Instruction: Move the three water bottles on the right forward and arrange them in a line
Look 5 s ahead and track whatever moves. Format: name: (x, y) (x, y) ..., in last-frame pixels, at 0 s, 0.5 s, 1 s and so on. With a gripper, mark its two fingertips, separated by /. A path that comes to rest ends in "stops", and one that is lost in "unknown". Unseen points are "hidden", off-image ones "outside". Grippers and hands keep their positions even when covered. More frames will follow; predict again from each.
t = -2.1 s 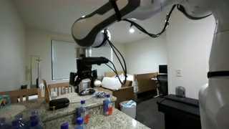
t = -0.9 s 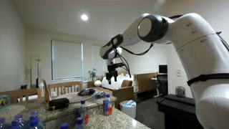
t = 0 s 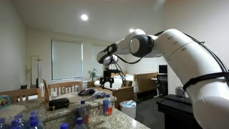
Fiji water bottle with blue cap: (108, 106) (108, 106) (108, 106) (107, 106) (104, 109) (100, 112) (96, 115) (98, 125) (98, 126) (95, 125) (95, 125)
gripper: (111, 88)/(103, 89) (112, 92)/(104, 93) (112, 97)/(105, 98) (110, 98)/(106, 98) (109, 96)/(106, 97) (103, 92)/(99, 93) (98, 102)/(93, 104) (102, 118)/(97, 121) (100, 118)/(95, 119) (99, 117)/(94, 119) (99, 116)/(94, 118)

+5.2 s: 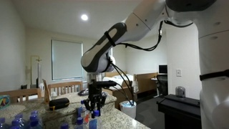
gripper: (99, 116)/(94, 118) (99, 116)/(94, 118) (97, 117)/(92, 119) (96, 118)/(91, 120) (95, 118)/(90, 121) (95, 119)/(90, 121) stops

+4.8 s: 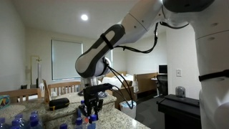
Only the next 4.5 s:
gripper: (97, 120)/(91, 123) (96, 120)/(90, 122) (95, 120)/(90, 122) (96, 119)/(90, 122) (96, 119)/(90, 122) (95, 119)/(90, 122) (95, 119)/(90, 122) (95, 119)/(89, 122) (98, 117)/(86, 122) (99, 108)/(85, 115)

